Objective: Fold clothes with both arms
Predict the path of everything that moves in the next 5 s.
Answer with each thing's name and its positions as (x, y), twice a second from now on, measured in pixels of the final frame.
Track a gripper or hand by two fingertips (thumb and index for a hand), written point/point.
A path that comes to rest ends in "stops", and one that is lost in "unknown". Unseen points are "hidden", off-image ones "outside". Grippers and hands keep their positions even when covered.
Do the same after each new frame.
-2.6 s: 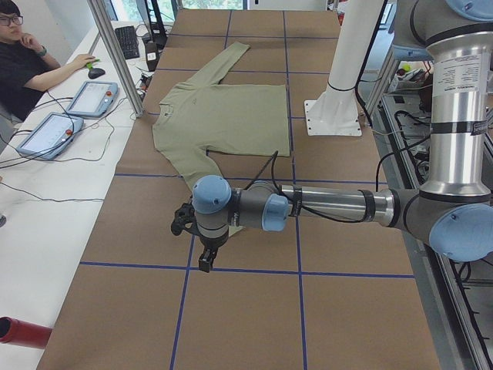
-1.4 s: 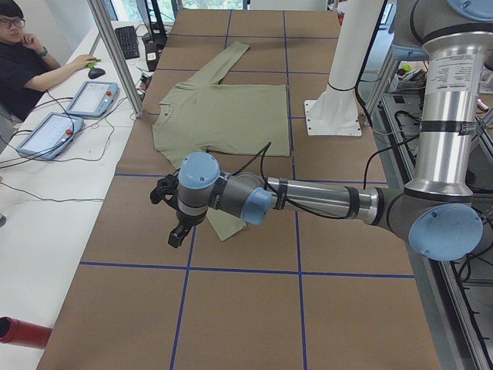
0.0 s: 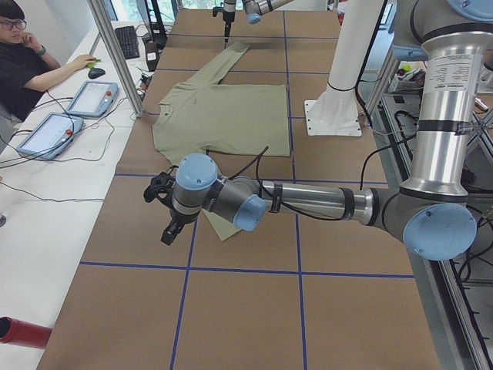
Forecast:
robot's right gripper: (227, 43)/(228, 38) (234, 46)/(235, 41) (235, 47)/(236, 43) (234, 45)/(234, 45) (230, 42)/(230, 42) (221, 36)/(221, 35) (205, 43)/(205, 43) (184, 50)/(184, 50) (185, 80)/(185, 80) (196, 102)/(196, 102) (193, 108)/(193, 107)

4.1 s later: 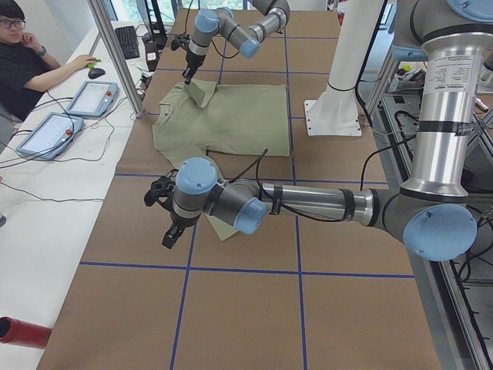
hand on the left: (21, 40)/(22, 33) (21, 40)/(22, 33) (21, 41)/(22, 34) (21, 41)/(22, 34) (21, 41)/(22, 34) (30, 49)/(32, 46) (41, 58)/(44, 59) (51, 67)/(56, 72) stops
robot's left gripper: (171, 243)/(188, 220) (173, 247)/(189, 223) (173, 248)/(189, 224) (171, 246)/(187, 222) (152, 232)/(170, 210) (174, 237)/(188, 215) (203, 242)/(210, 221) (216, 241)/(219, 225) (219, 242)/(222, 227) (221, 243)/(224, 229) (223, 239)/(224, 233)
robot's right gripper: (187, 84)/(187, 83) (196, 104)/(196, 103) (192, 108)/(193, 108) (187, 111)/(192, 104) (179, 94)/(185, 84) (185, 63)/(188, 54) (197, 51)/(196, 42) stops

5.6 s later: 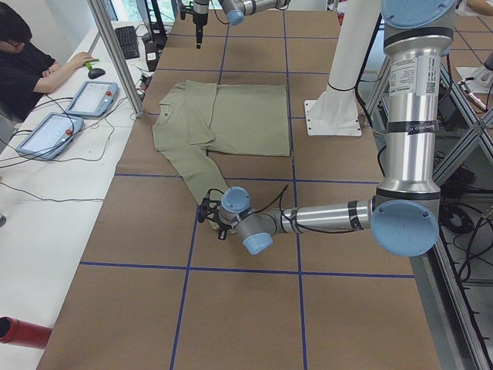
olive green long-sleeve shirt: (216, 132) (216, 130) (216, 126) (217, 123) (219, 121) stops
robot's left gripper: (222, 229)/(222, 229) (215, 200)/(215, 199) (195, 150)/(195, 149) (182, 110)/(182, 110) (190, 87)/(190, 87) (204, 81)/(204, 80) (213, 83)/(213, 83) (217, 82)/(218, 79) (218, 87)/(221, 73) (210, 100)/(215, 86) (209, 120)/(213, 104)
robot's right gripper: (199, 49)/(198, 40) (202, 48)/(202, 39) (204, 40)/(203, 32) (205, 35)/(204, 27) (205, 35)/(204, 26) (205, 35)/(204, 26) (205, 35)/(204, 26) (205, 35)/(204, 26) (205, 35)/(204, 27) (208, 39)/(207, 31) (222, 50)/(223, 44)

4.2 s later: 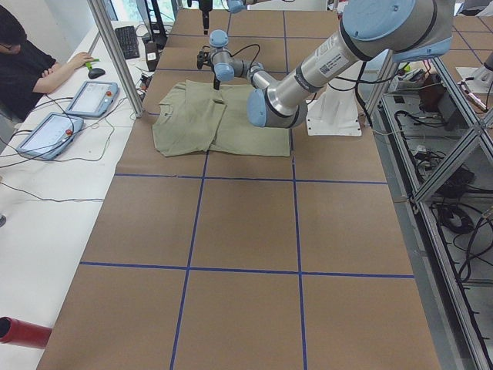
robot's left gripper: (217, 90)/(220, 76) (207, 109)/(212, 94) (215, 125)/(219, 109) (231, 135)/(236, 117) (247, 149)/(251, 131) (263, 153)/(264, 136) (279, 154)/(277, 141) (285, 156)/(283, 144) (288, 159)/(286, 148) stops
robot's right gripper: (206, 35)/(205, 28) (211, 44)/(212, 36) (232, 55)/(234, 48) (256, 65)/(259, 59) (266, 72)/(269, 67) (270, 75)/(275, 70) stops

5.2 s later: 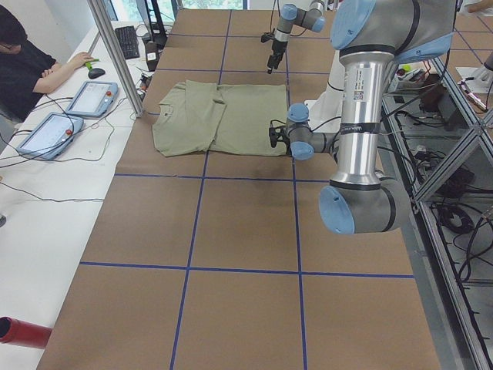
olive green long-sleeve shirt: (221, 119) (220, 118) (220, 118) (219, 117) (219, 117) (219, 117) (219, 117) (219, 117) (224, 117) (232, 116) (239, 115)
robot's left gripper: (288, 154)/(288, 151) (287, 144)/(287, 143) (285, 134)/(285, 133) (283, 131)/(283, 130) (283, 131)/(283, 130) (283, 131)/(283, 131) (283, 132)/(283, 131) (283, 132)/(283, 132) (285, 130)/(285, 129) (300, 106)/(300, 105) (308, 92)/(308, 91)
robot's right gripper: (269, 75)/(275, 70) (269, 75)/(275, 71) (273, 79)/(279, 74) (278, 85)/(283, 81) (279, 88)/(284, 84) (281, 88)/(284, 85) (281, 89)/(284, 86) (283, 88)/(283, 88) (286, 82)/(287, 81) (296, 59)/(296, 59) (300, 44)/(300, 44)

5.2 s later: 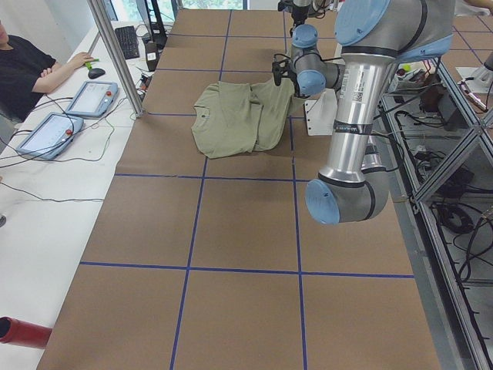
olive green long-sleeve shirt: (242, 115) (237, 115) (232, 116) (229, 117) stops
hand on the right: (86, 53)/(92, 56) (43, 43)/(52, 40) (11, 39)/(18, 32) (1, 43)/(2, 35) outside outside outside outside outside outside outside
robot's left gripper: (296, 95)/(296, 95) (248, 108)/(248, 107) (217, 124)/(217, 123) (202, 139)/(202, 139) (197, 150)/(197, 150) (196, 151)/(197, 150) (203, 149)/(207, 137) (227, 151)/(231, 135) (248, 154)/(250, 138) (250, 155)/(251, 141) (250, 149)/(250, 146)
robot's right gripper: (294, 46)/(295, 45) (261, 52)/(261, 51) (237, 65)/(237, 64) (216, 73)/(216, 73) (207, 79)/(207, 78) (205, 80)/(206, 79) (200, 76)/(205, 69) stops

